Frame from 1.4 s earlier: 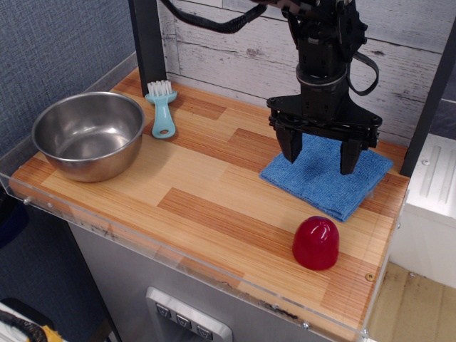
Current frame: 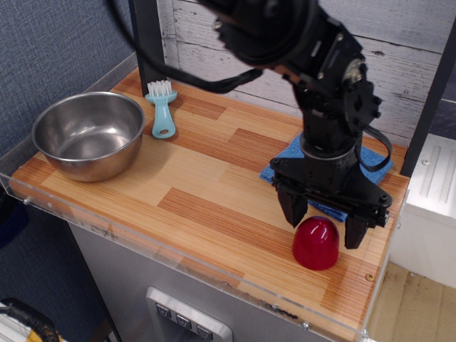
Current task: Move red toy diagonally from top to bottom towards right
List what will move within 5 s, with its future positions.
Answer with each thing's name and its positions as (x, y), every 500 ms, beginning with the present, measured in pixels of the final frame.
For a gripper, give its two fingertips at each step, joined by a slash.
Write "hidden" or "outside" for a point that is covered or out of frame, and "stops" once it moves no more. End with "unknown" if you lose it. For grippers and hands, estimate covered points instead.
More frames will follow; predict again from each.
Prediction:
red dome-shaped toy: (316, 244) (311, 242) (307, 241) (309, 238) (310, 238) (295, 191) (262, 130) (245, 114) (246, 112) (251, 113) (253, 113)
black robot gripper: (295, 226)/(351, 247) (285, 237)/(340, 259) (274, 248)/(329, 272) (276, 252)/(328, 275) (279, 253)/(328, 273) (266, 209)/(315, 225) (237, 151)/(284, 157) (223, 134)/(264, 137) (225, 132)/(265, 135) (229, 134)/(272, 137) (231, 127)/(276, 129)

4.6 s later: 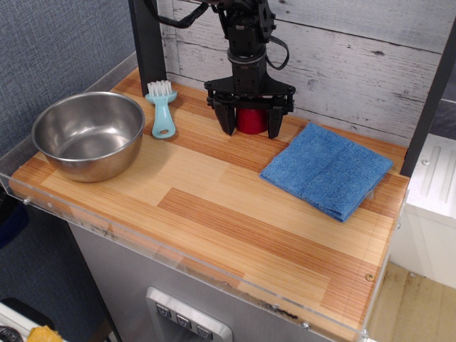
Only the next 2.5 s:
black robot gripper: (230, 135)/(273, 138) (231, 125)/(277, 127) (233, 116)/(282, 116) (228, 102)/(280, 103) (223, 90)/(278, 92) (223, 90)/(278, 92)

